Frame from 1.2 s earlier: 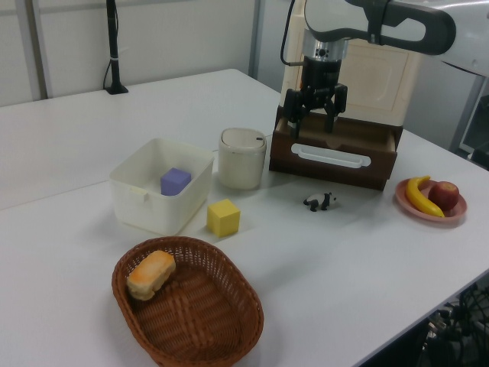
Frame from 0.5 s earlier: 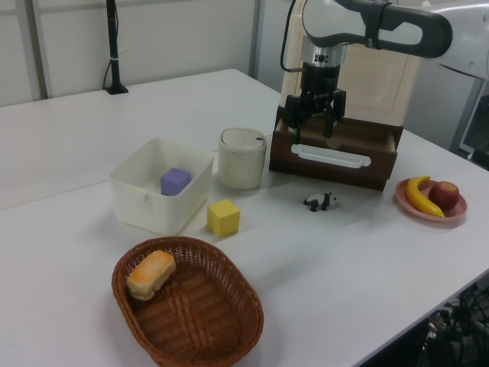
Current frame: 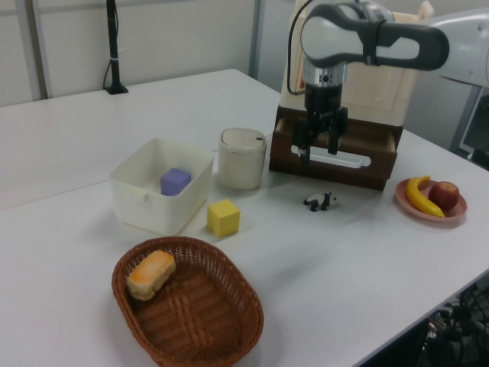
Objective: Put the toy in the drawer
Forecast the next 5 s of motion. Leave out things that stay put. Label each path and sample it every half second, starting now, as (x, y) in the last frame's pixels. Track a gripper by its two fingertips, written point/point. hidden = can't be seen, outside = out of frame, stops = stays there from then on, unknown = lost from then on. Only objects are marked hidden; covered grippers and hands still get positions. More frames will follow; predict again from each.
black and white panda toy: (319, 201) (319, 201) (319, 201) (319, 201) (319, 201) (319, 201) (319, 201) (319, 200) (315, 203) (310, 205) (309, 206)
gripper: (332, 153)/(306, 163) (335, 171)/(311, 183) (336, 187)/(312, 198) (336, 187)/(312, 199) (344, 188)/(323, 203) (342, 193)/(323, 210) (334, 194)/(317, 210) (329, 197)/(316, 209) (321, 201)/(311, 212) (314, 198)/(307, 207) (316, 199)/(308, 208)

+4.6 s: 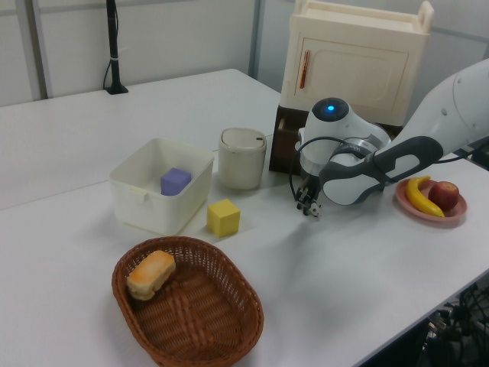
black and white panda toy: (309, 206) (309, 206) (310, 207) (311, 207) (308, 201) (304, 173) (324, 130) (347, 115) (346, 128) (339, 142) (337, 146)
gripper: (313, 197)/(307, 205) (320, 197)/(308, 209) (330, 195)/(308, 210) (324, 205)/(305, 216) (315, 199)/(304, 205) (308, 180)/(296, 185) (329, 117)/(317, 120) (358, 113)/(346, 116) (355, 128)/(344, 130) (347, 146)/(336, 150) (357, 131)/(331, 139)

